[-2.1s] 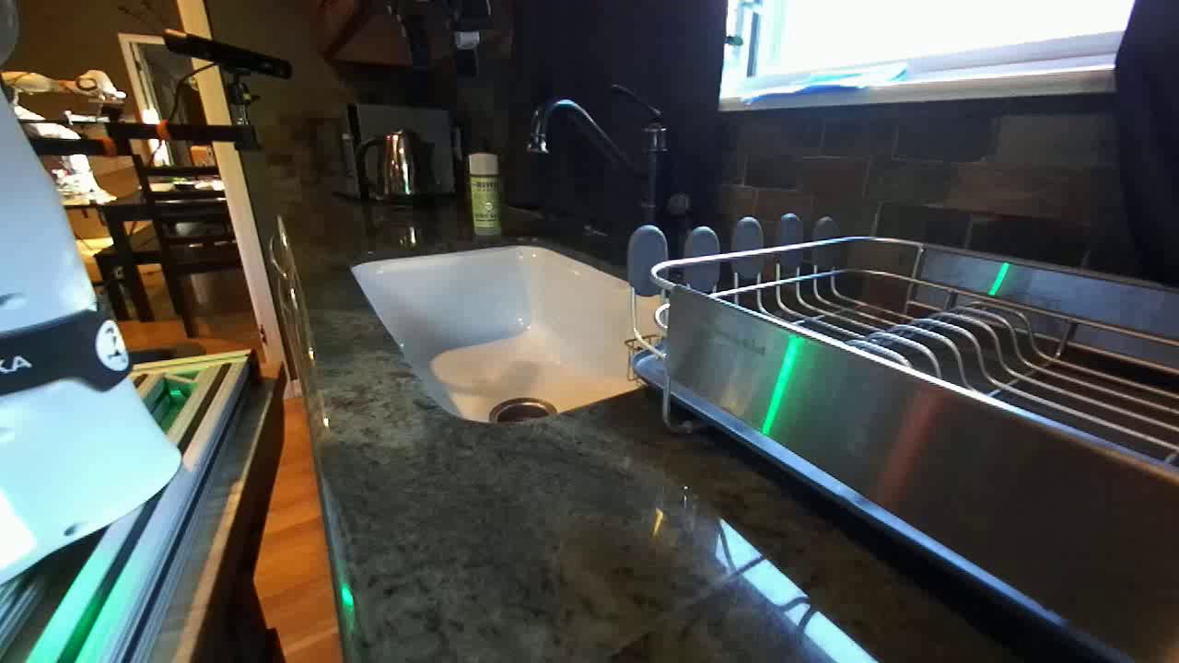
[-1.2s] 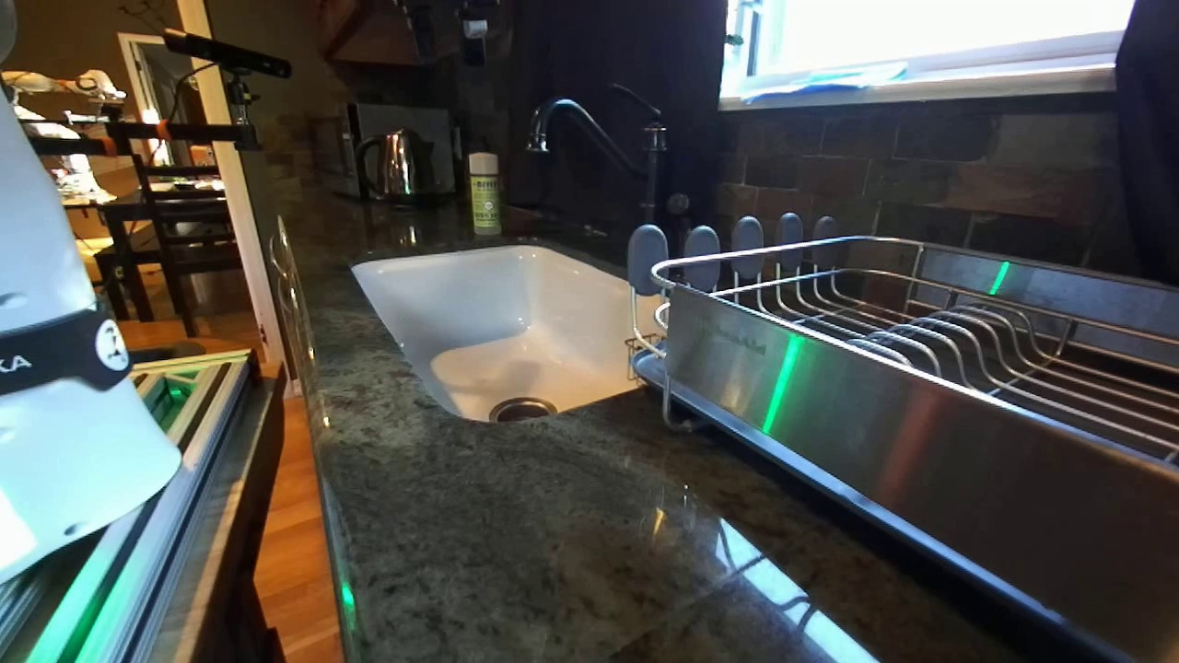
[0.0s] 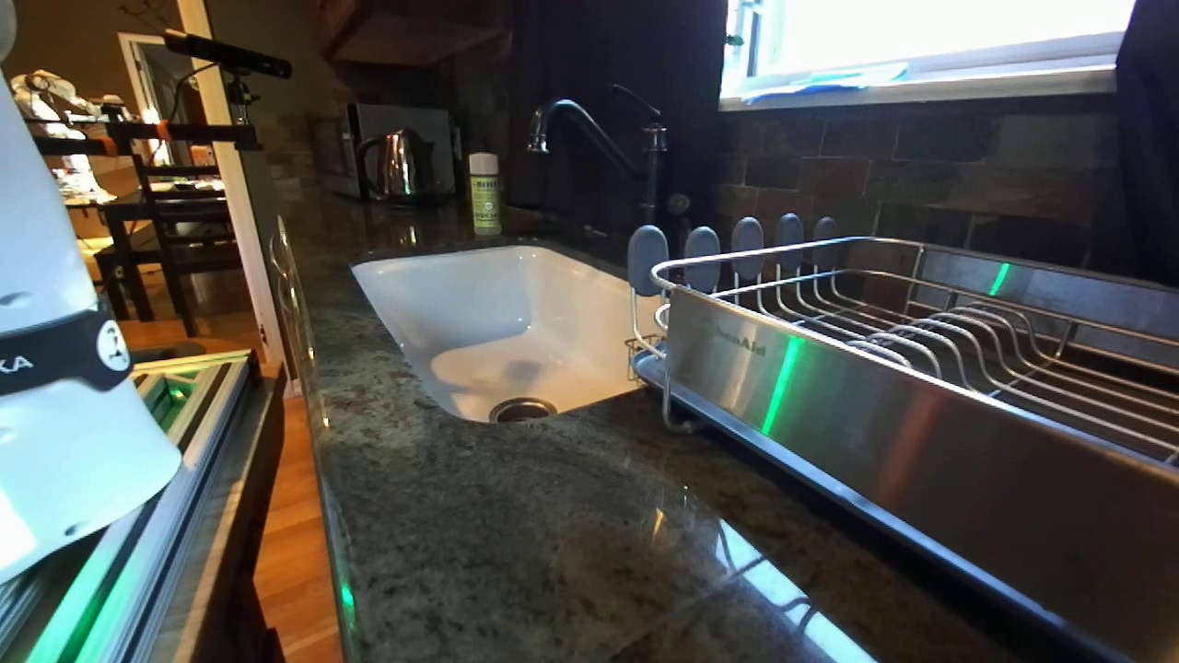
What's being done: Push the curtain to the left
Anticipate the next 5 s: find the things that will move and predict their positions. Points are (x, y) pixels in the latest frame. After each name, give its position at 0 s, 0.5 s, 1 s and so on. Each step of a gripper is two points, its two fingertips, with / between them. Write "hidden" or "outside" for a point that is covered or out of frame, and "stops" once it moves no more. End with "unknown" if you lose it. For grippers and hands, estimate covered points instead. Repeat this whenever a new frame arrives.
dark navy curtain: (613, 114) (613, 114) (613, 114) (610, 114) (603, 114) (596, 114) (579, 113) (566, 110) (560, 108) stops
gripper: outside outside (731, 23)/(679, 29) (707, 46)/(686, 47) (686, 48)/(685, 48) (668, 51)/(667, 51) (605, 50)/(604, 50) (567, 52)/(566, 52) (559, 57)/(558, 57) (558, 54)/(557, 54) (524, 61)/(523, 61)

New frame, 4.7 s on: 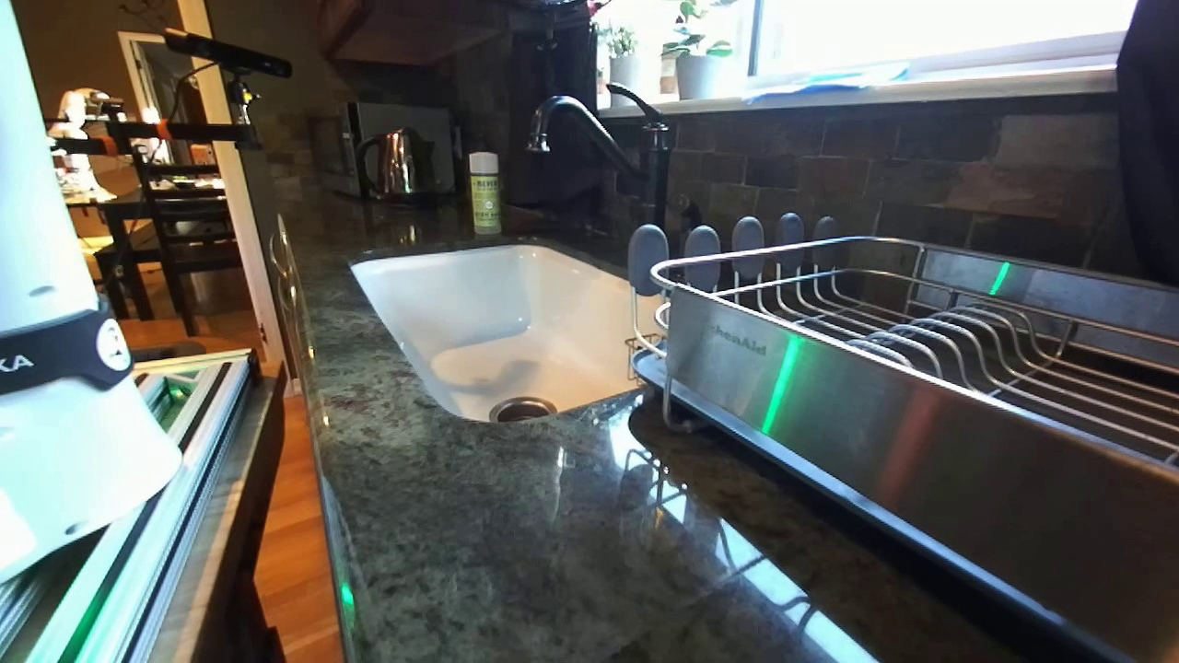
dark navy curtain: (556, 107) (549, 107) (544, 106) (537, 105) (523, 103) (521, 103) (523, 103) (524, 103) (528, 103) (546, 105) (554, 106)
gripper: (549, 55)/(548, 55) (518, 63)/(517, 63) (505, 62)/(504, 63) (483, 59)/(483, 59) (458, 52)/(457, 52) (458, 53)/(457, 54) (444, 46)/(443, 46) (416, 48)/(413, 51) (413, 102)/(397, 111) (418, 69)/(388, 75) (406, 37)/(364, 32)

